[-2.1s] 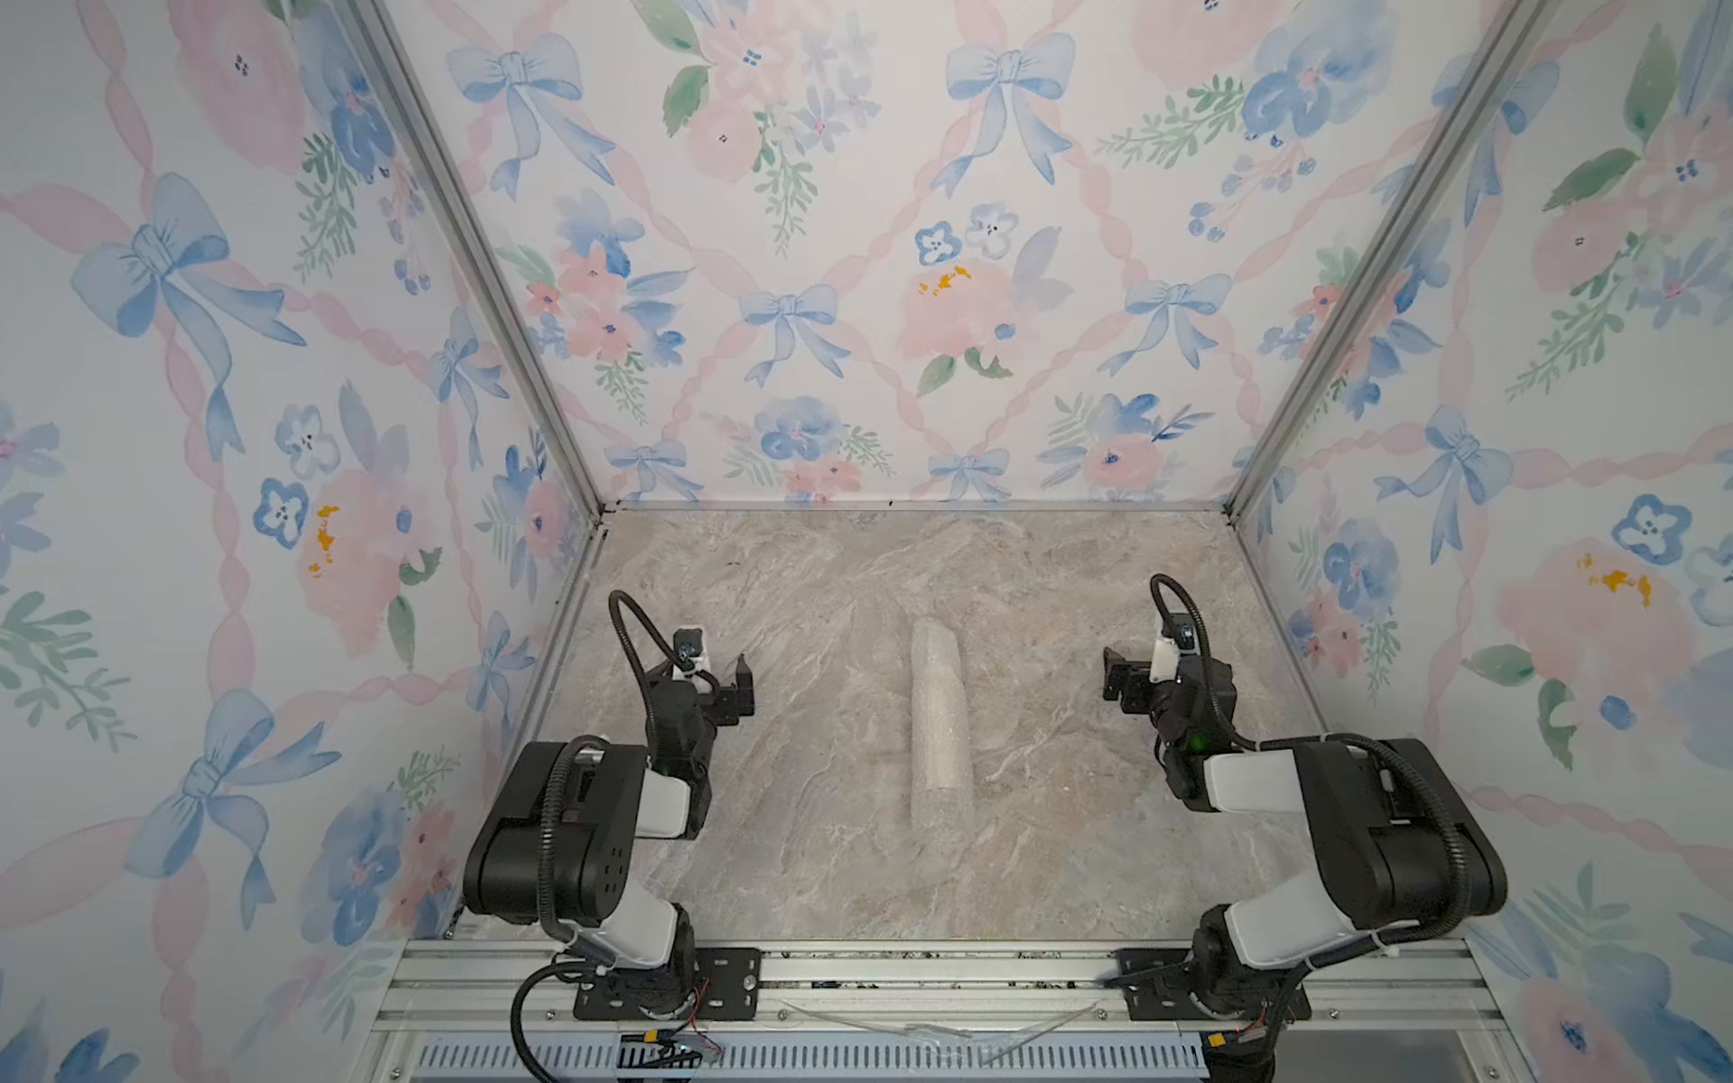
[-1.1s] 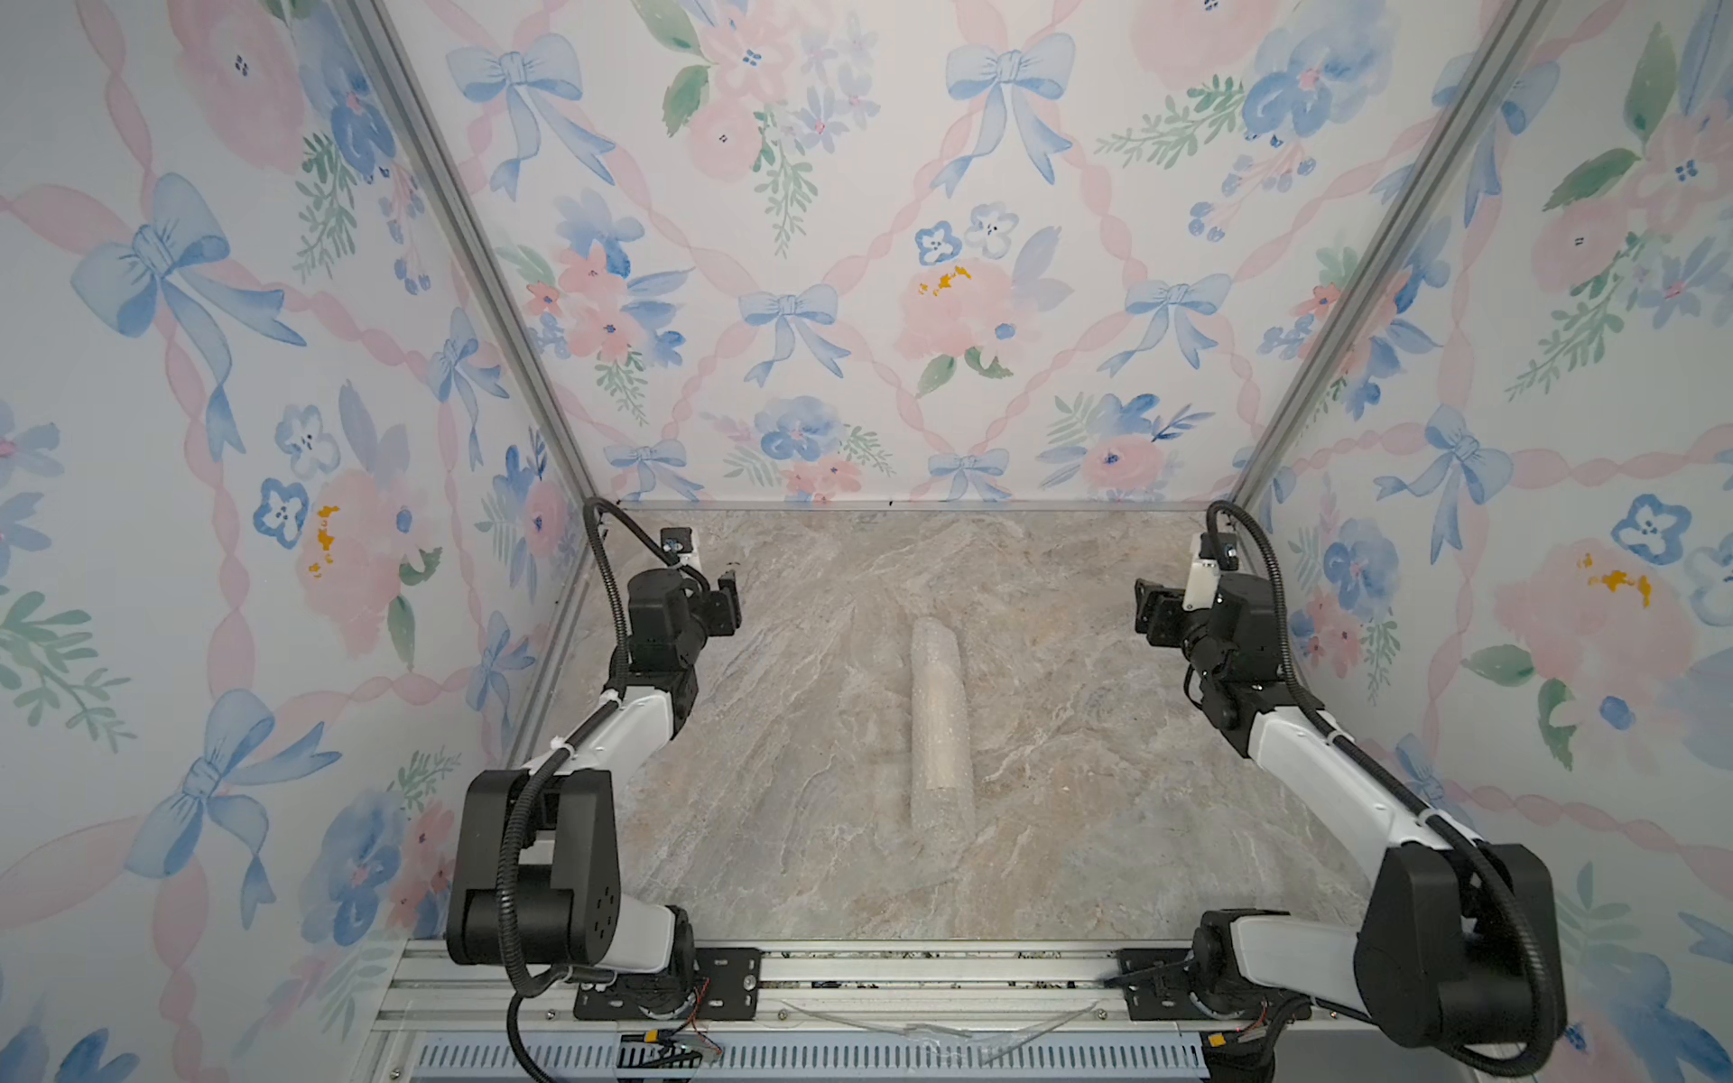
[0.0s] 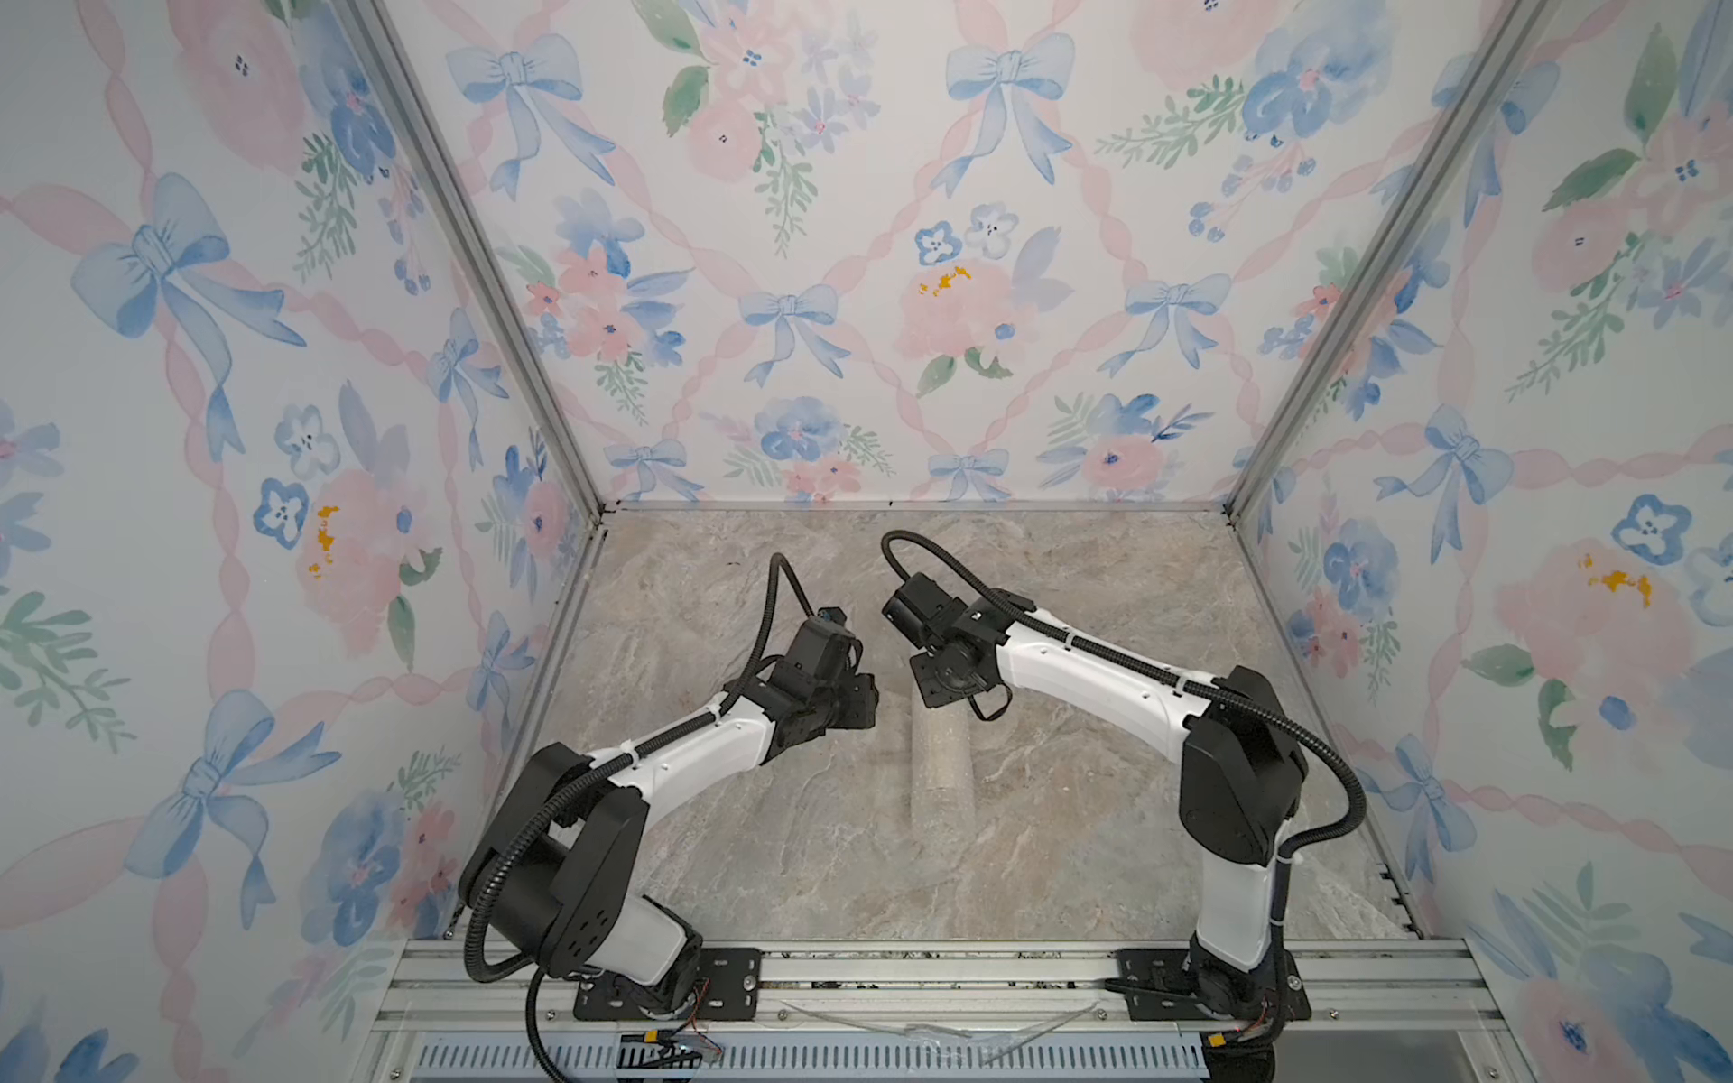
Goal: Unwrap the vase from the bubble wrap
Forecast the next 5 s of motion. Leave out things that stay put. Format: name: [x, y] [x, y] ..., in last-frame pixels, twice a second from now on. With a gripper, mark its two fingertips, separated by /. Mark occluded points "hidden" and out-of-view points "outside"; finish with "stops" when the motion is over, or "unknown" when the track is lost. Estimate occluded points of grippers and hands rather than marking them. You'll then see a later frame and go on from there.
white vase in bubble wrap: [940, 726] [942, 726] [947, 726] [955, 726] [963, 726] [973, 727] stops
robot's left gripper: [843, 698]/[878, 698] [869, 710]/[901, 709] [908, 697]/[940, 698] [922, 709]/[953, 710] [933, 717]/[962, 719] [943, 714]/[971, 716] stops
robot's right gripper: [938, 683]/[963, 674] [954, 686]/[967, 681] [968, 706]/[983, 701] [979, 723]/[986, 721] [999, 724]/[1000, 724] [1017, 724]/[1018, 724] [1025, 725]/[1026, 725] [1011, 699]/[1039, 697] [963, 778]/[994, 754] [967, 749]/[988, 736] [1018, 735]/[1019, 735]

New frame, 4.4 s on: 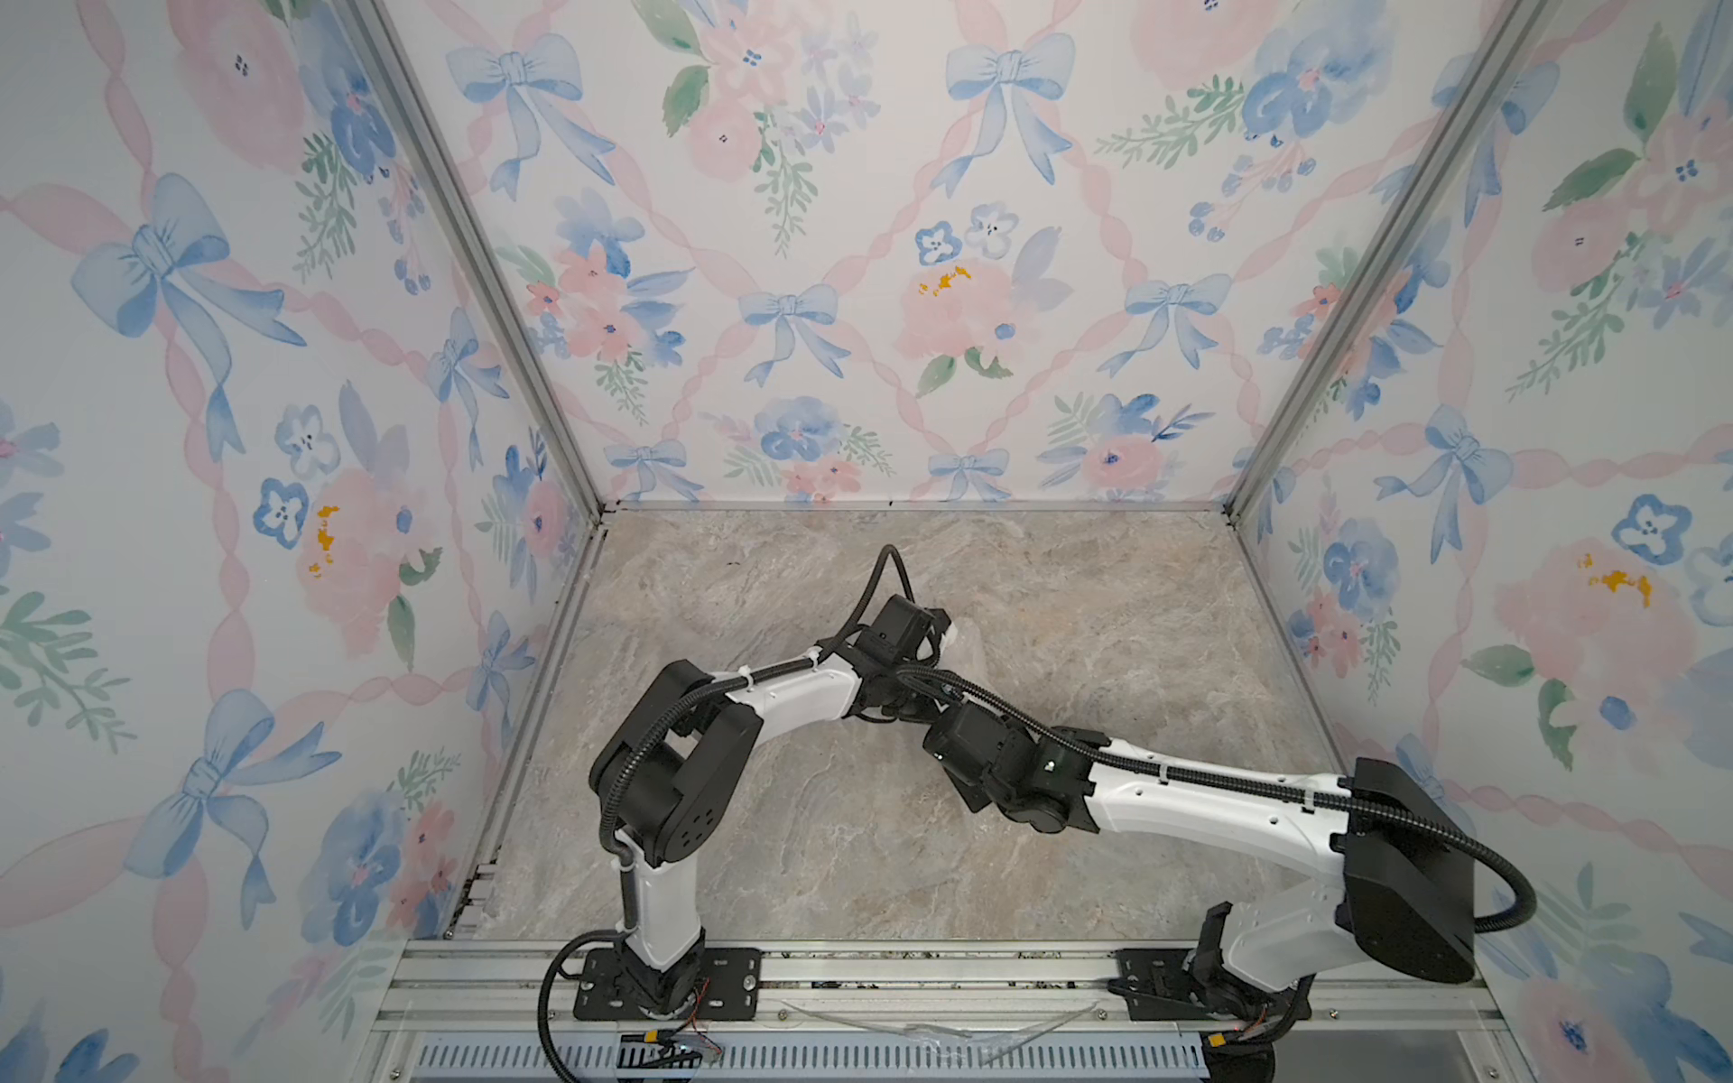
robot's right gripper: [959, 754]/[988, 735] [1009, 739]/[1010, 739] [1009, 743]/[1029, 745] [998, 734]/[1019, 740] [1003, 740]/[1020, 745] [1013, 750]/[1014, 750] [1036, 770]/[1050, 771] [994, 755]/[1019, 748] [990, 773]/[1007, 768] [980, 745]/[994, 746] [999, 756]/[1022, 762]

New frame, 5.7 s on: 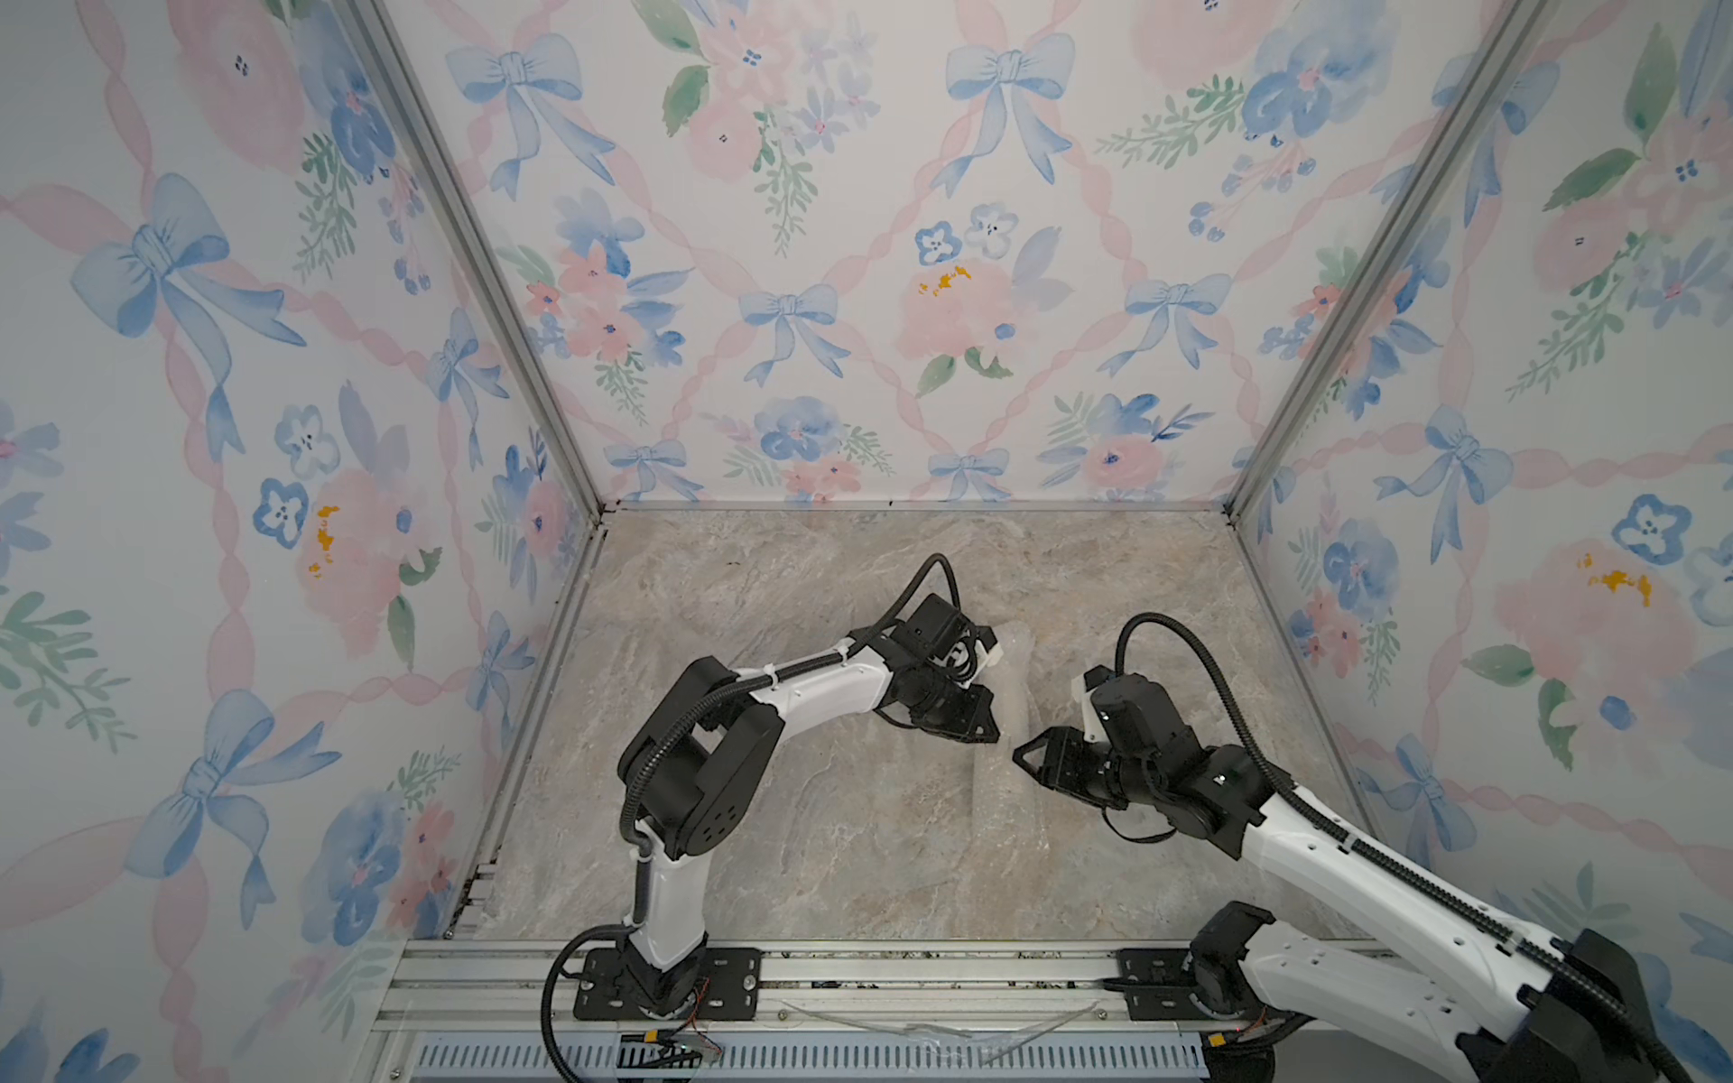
robot's left gripper: [995, 739]/[999, 739] [1004, 739]/[1008, 740] [1004, 739]/[1008, 740] [1008, 741]/[1012, 741] [1009, 741]/[1012, 741] [1008, 741]/[1011, 741] [991, 736]/[994, 736] [965, 737]/[971, 737] [982, 708]/[989, 709] [903, 684]/[914, 684] [869, 685]/[887, 684]
robot's right gripper: [1018, 757]/[1043, 768] [1004, 741]/[1029, 752] [1017, 759]/[1036, 766] [1014, 751]/[1027, 755] [1029, 753]/[1030, 753] [1062, 774]/[1063, 774] [1080, 783]/[1081, 783] [1079, 779]/[1081, 779] [1062, 685]/[1092, 697] [974, 690]/[1016, 695] [965, 734]/[1014, 736]

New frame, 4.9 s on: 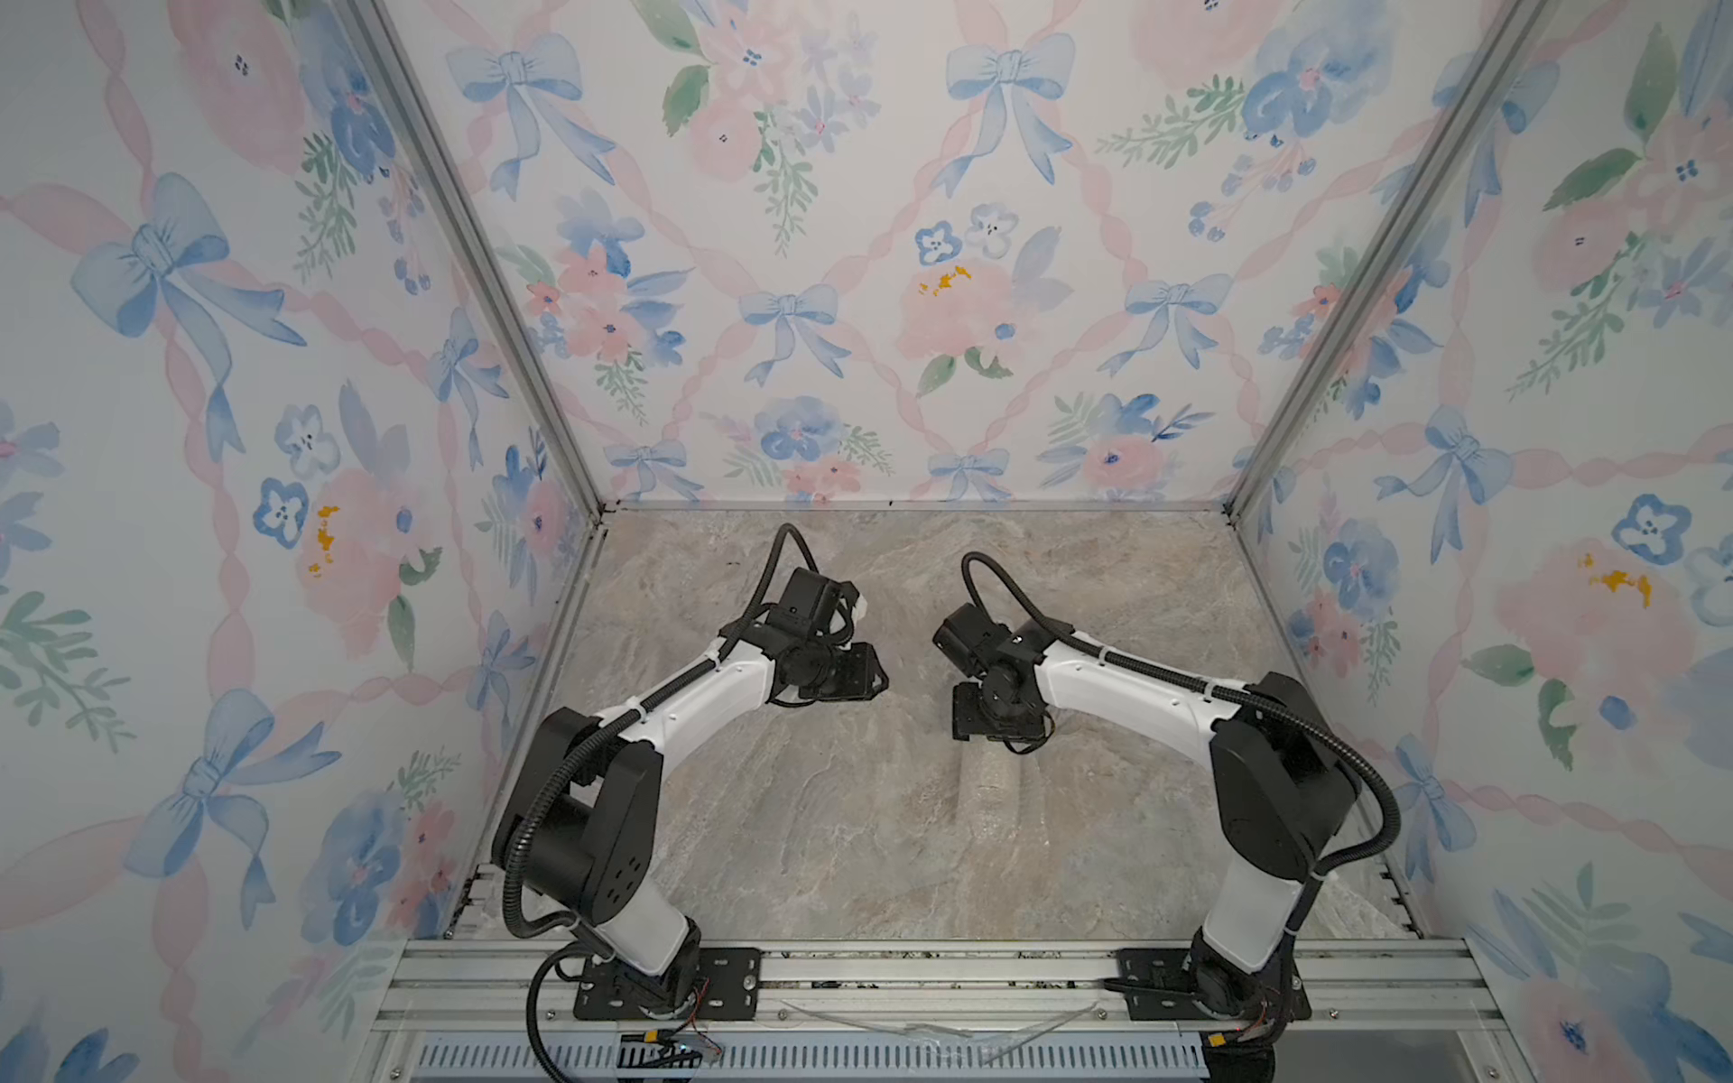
white vase in bubble wrap: [991, 731] [975, 734] [950, 749] [941, 755] [946, 752] [946, 751] [942, 754] [934, 754] [913, 750] stops
robot's left gripper: [870, 686]/[888, 685] [869, 689]/[886, 687] [875, 692]/[898, 689] [895, 703]/[916, 701] [917, 703]/[917, 703] [936, 664]/[936, 664] [917, 646]/[918, 646] [896, 703]/[904, 703] [901, 722]/[912, 722] [877, 756]/[890, 755] [877, 751]/[894, 750]
robot's right gripper: [964, 730]/[1013, 732] [955, 733]/[991, 741] [920, 774]/[951, 775] [924, 777]/[955, 776] [925, 778]/[956, 777] [932, 773]/[964, 766] [932, 774]/[964, 768] [919, 758]/[952, 774] [953, 687]/[980, 697] [889, 657]/[912, 657] [906, 714]/[928, 710]

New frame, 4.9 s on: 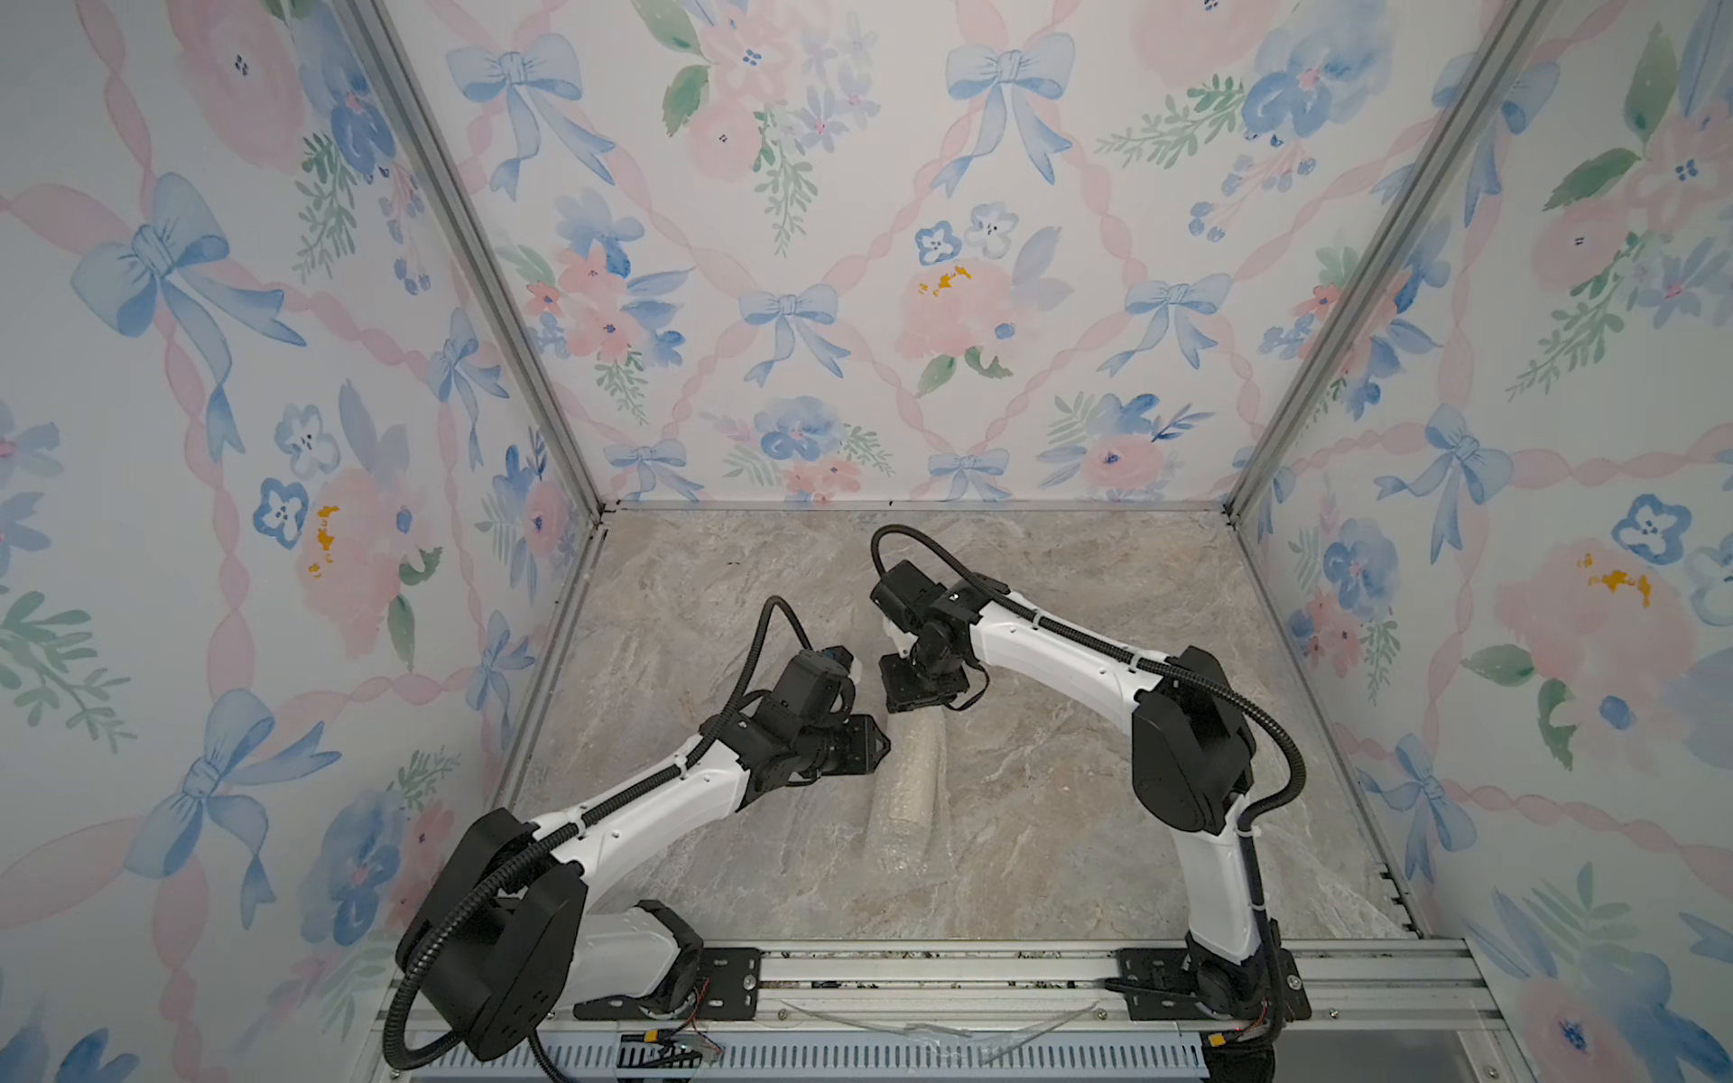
white vase in bubble wrap: [913, 750] [940, 764] [956, 766] stops
robot's left gripper: [872, 748]/[889, 747] [911, 737]/[929, 737] [937, 773]/[953, 776] [947, 770]/[962, 773] [948, 769]/[963, 772] [947, 768]/[961, 771] [942, 765]/[955, 767] [945, 721]/[961, 724] [960, 755]/[976, 760] [958, 752]/[974, 757] [987, 778]/[1003, 792]
robot's right gripper: [893, 706]/[915, 702] [950, 736]/[973, 733] [981, 752]/[1006, 751] [968, 702]/[996, 702] [970, 721]/[999, 718] [984, 718]/[994, 717] [989, 714]/[990, 714] [973, 700]/[974, 700] [989, 714]/[990, 714] [994, 711]/[995, 711] [978, 703]/[979, 704]

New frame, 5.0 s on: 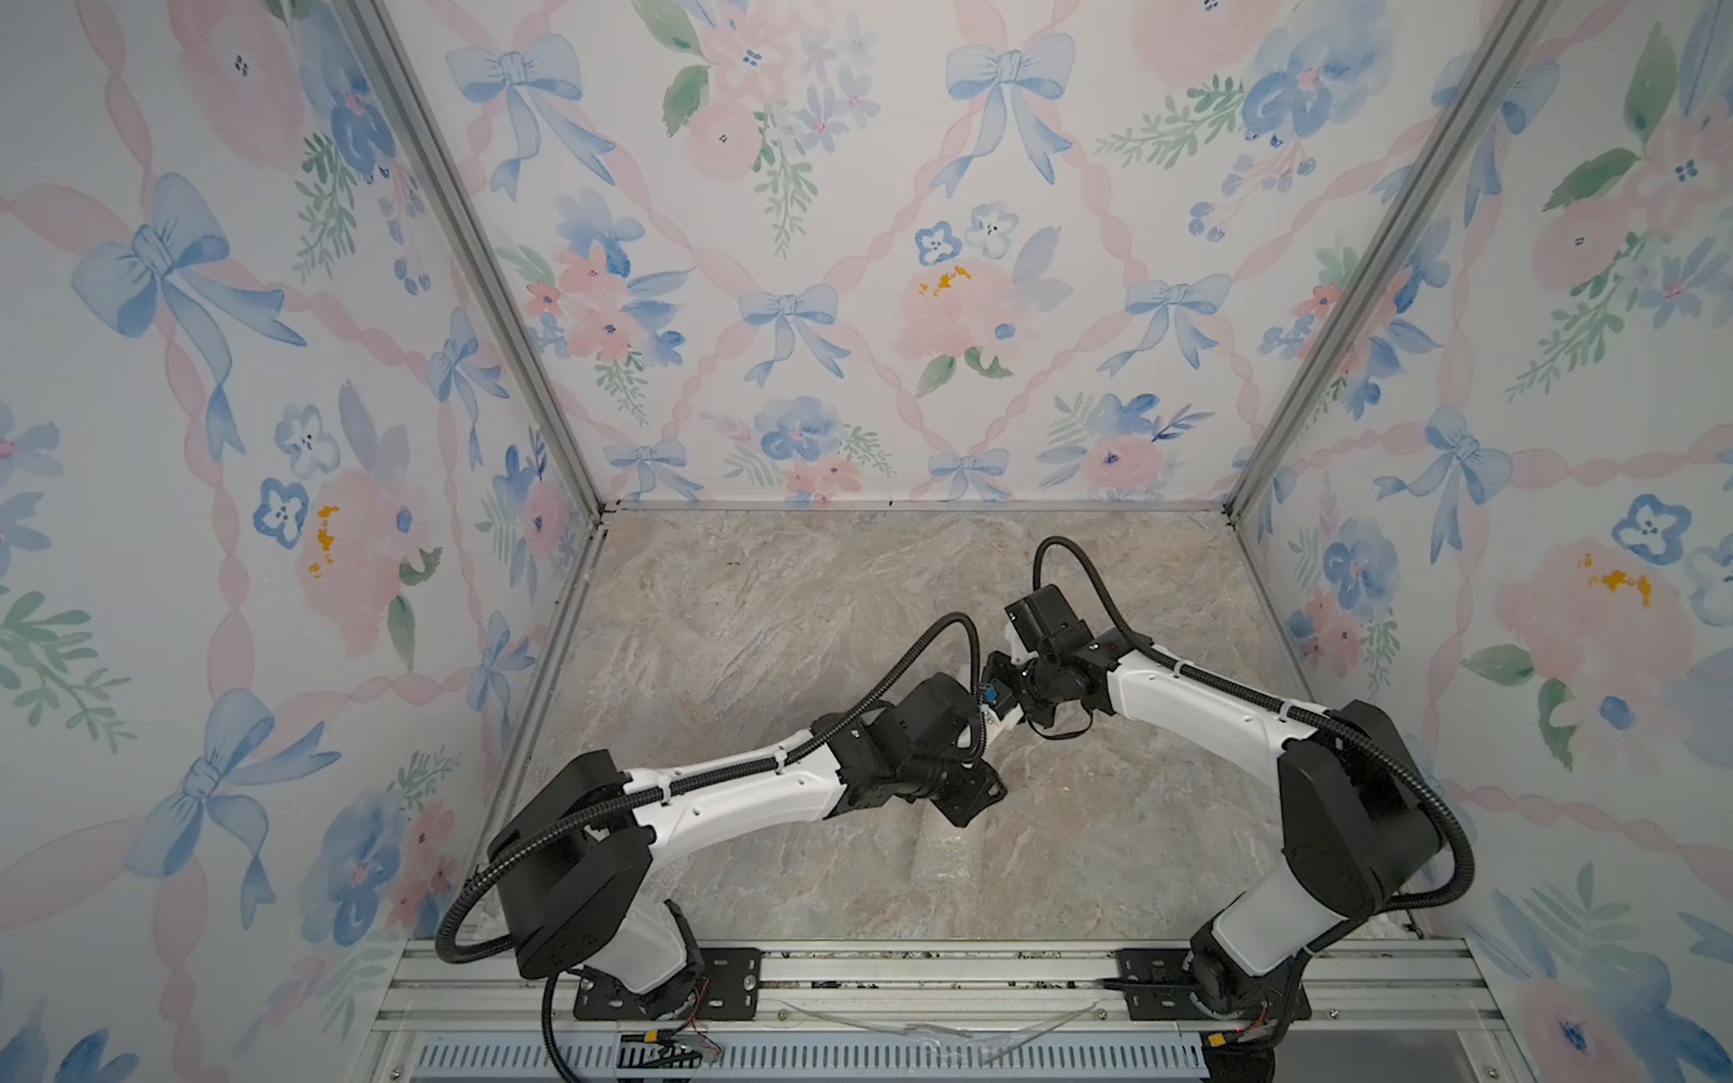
white vase in bubble wrap: [969, 764] [959, 761] [959, 753] [940, 742] [925, 733] [922, 731] [934, 731] [935, 733] [936, 736] [946, 742] [950, 745]
robot's left gripper: [987, 778]/[1003, 792] [968, 777]/[983, 788] [960, 770]/[974, 779] [928, 748]/[943, 754] [882, 734]/[898, 736] [845, 724]/[863, 724] [897, 696]/[925, 708] [919, 725]/[945, 741] [933, 724]/[958, 741] [928, 717]/[953, 732] [907, 699]/[933, 712]
robot's right gripper: [978, 703]/[979, 704] [979, 699]/[979, 699] [1011, 724]/[1012, 725] [1055, 730]/[1056, 731] [1061, 719]/[1062, 720] [1070, 690]/[1071, 691] [1039, 695]/[1078, 711] [981, 776]/[1011, 788] [990, 770]/[991, 770] [1012, 739]/[1013, 739] [994, 702]/[995, 703]

